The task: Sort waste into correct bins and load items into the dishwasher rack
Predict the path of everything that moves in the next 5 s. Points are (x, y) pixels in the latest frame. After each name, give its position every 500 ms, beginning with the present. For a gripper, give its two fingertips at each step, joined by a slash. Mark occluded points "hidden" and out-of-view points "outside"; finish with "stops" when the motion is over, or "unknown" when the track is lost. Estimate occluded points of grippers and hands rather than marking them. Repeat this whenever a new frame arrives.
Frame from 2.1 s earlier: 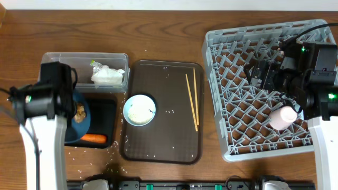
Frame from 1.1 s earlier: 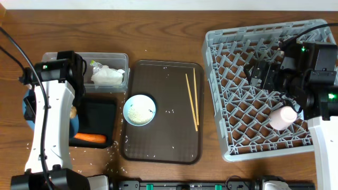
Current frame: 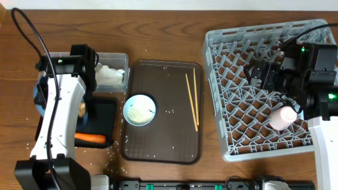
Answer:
dark blue plate: (60, 103) (58, 105) (85, 99) (128, 90) (173, 80) (233, 59) (293, 37) (314, 36) (316, 46) (307, 46) (298, 46)
brown mushroom piece: (81, 109) (99, 108) hidden hidden hidden hidden hidden hidden hidden hidden hidden
left gripper: (40, 93)/(38, 96) (41, 95)/(38, 98) (67, 96)/(66, 99) (105, 93)/(104, 96) (141, 88)/(140, 92) (146, 83)/(146, 96) (151, 78)/(151, 100) (151, 79)/(152, 102) (151, 81)/(151, 104) stops
right gripper: (245, 68)/(247, 73) (245, 67)/(247, 72) (240, 66)/(243, 72) (217, 71)/(220, 75) (192, 78)/(195, 80) (244, 64)/(247, 66) (295, 50)/(298, 53) (322, 41)/(321, 43) (330, 41)/(325, 42) (323, 43)/(318, 44) (315, 43)/(310, 44)

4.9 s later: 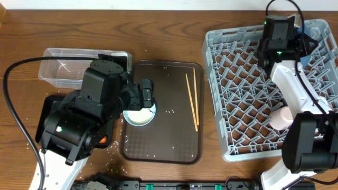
dark blue plate: (299, 46) (295, 45) stops
light blue bowl: (139, 110) (139, 110) (139, 110) (139, 110) (139, 110) (139, 110) (139, 110) (141, 110) (146, 111) (151, 112) (150, 113)
white rice: (139, 113) (139, 113) (139, 113) (139, 113) (139, 113) (139, 113) (139, 113) (141, 114) (146, 115) (151, 116) (150, 116)
left gripper: (151, 82)/(151, 106) (151, 82)/(152, 106) (150, 83)/(151, 107) (148, 86)/(149, 109) (141, 94)/(142, 118) (134, 103)/(135, 127) (140, 103)/(140, 119) (135, 105)/(128, 100) (142, 107)/(133, 102) (143, 109)/(136, 105) (140, 111)/(135, 109)
right gripper: (317, 44)/(312, 45) (309, 41)/(304, 42) (307, 35)/(297, 38) (296, 34)/(284, 38) (252, 52)/(247, 56) (208, 70)/(211, 74) (209, 68)/(211, 72) (205, 72)/(208, 76) stops

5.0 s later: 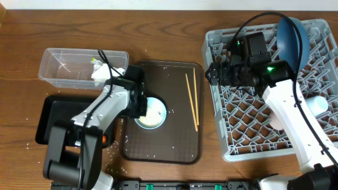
light blue bowl: (150, 113) (113, 117) (87, 118) hidden (51, 110) (52, 110) (55, 108) (55, 107) (57, 107) stops
white rice: (150, 116) (112, 121) (85, 123) (83, 123) (85, 120) (85, 118) stops
left gripper: (140, 111)/(135, 109) (103, 116)/(97, 113) (70, 113)/(65, 110) (53, 103)/(49, 100) (48, 100)/(45, 97) (49, 99)/(45, 96) (52, 98)/(48, 95) (52, 97)/(49, 95) (54, 96)/(50, 93) stops

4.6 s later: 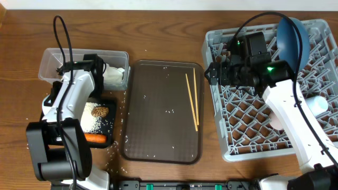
light blue bowl: (57, 106) (57, 105) (57, 103) (56, 106) (61, 105) (93, 97) (144, 84) (160, 84) (184, 80) (222, 72) (261, 60)
left gripper: (54, 96)/(51, 93) (55, 95)/(51, 92) (55, 94)/(51, 91) (53, 96)/(49, 94) (58, 96)/(54, 93) (87, 92)/(84, 92) (133, 87)/(132, 91) (148, 87)/(147, 92) (154, 83)/(153, 95) (158, 79)/(157, 101) (158, 82)/(158, 104)
right gripper: (205, 73)/(208, 75) (205, 73)/(208, 76) (205, 73)/(208, 76) (205, 74)/(208, 77) (205, 74)/(208, 76) (195, 73)/(198, 75) (171, 79)/(175, 80) (169, 83)/(172, 85) (195, 78)/(198, 80) (231, 71)/(233, 73) (269, 59)/(265, 61)

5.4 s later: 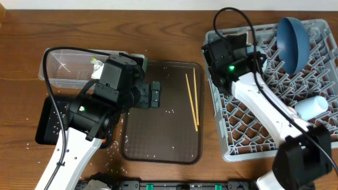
light blue bowl: (255, 61) (245, 68) (236, 75) (230, 83) stops
left gripper: (158, 84)/(158, 106) (158, 84)/(158, 106) (158, 85)/(158, 107) (158, 85)/(158, 107) (151, 89)/(151, 111) (115, 97)/(119, 121) (112, 97)/(116, 122) stops
right gripper: (265, 57)/(261, 59) (253, 62)/(249, 65) (241, 66)/(236, 70) (238, 73)/(232, 77) (228, 74)/(222, 79) (185, 92)/(197, 89) (184, 95)/(195, 92) (186, 96)/(191, 95) (188, 94)/(191, 93) (242, 73)/(246, 72) (237, 80)/(243, 79)

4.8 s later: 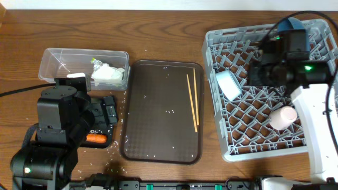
wooden chopstick: (192, 103) (192, 103) (192, 103) (193, 101) (228, 62) (252, 68) (243, 90) stops
wooden chopstick: (196, 96) (196, 96) (196, 96) (196, 96) (196, 96) (196, 96) (196, 96) (196, 96) (194, 97) (194, 85) (231, 58)
right gripper: (252, 74)/(257, 74) (214, 88)/(221, 87) (187, 99)/(195, 97) (190, 98)/(194, 97) (229, 70)/(232, 69) (250, 67)/(253, 66) (227, 70)/(236, 67) (203, 86)/(213, 83) (189, 95)/(196, 94) (193, 86)/(196, 85) (231, 64)/(234, 64)

